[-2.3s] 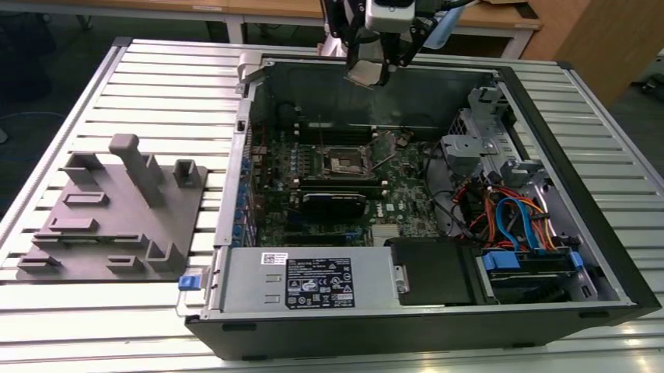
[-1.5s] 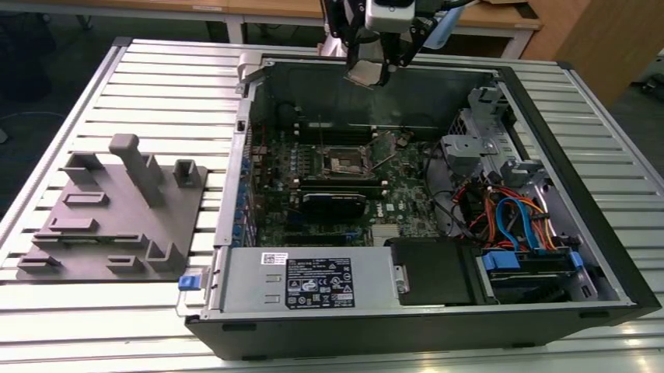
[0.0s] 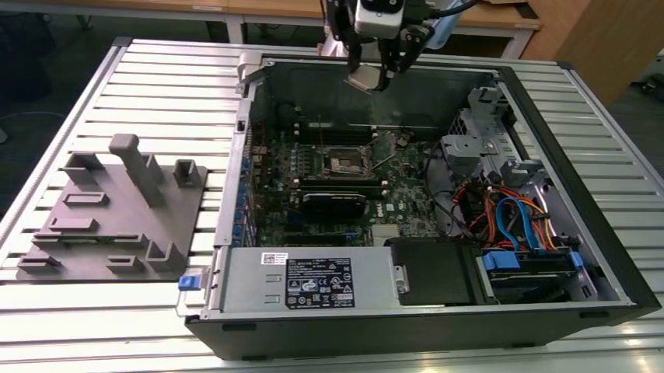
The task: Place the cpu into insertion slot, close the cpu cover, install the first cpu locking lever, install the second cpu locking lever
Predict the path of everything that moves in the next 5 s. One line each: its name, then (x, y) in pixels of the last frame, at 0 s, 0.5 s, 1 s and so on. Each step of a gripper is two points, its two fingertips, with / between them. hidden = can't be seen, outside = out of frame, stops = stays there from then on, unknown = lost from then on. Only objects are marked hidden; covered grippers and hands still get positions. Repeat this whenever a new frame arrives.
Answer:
square silver CPU chip: (365, 79) (364, 82) (363, 84) (362, 87) (361, 90) stops
gripper: (379, 97)/(353, 83) (377, 99)/(352, 85) (375, 103)/(352, 88) (374, 107)/(352, 91) (373, 110)/(353, 93) stops

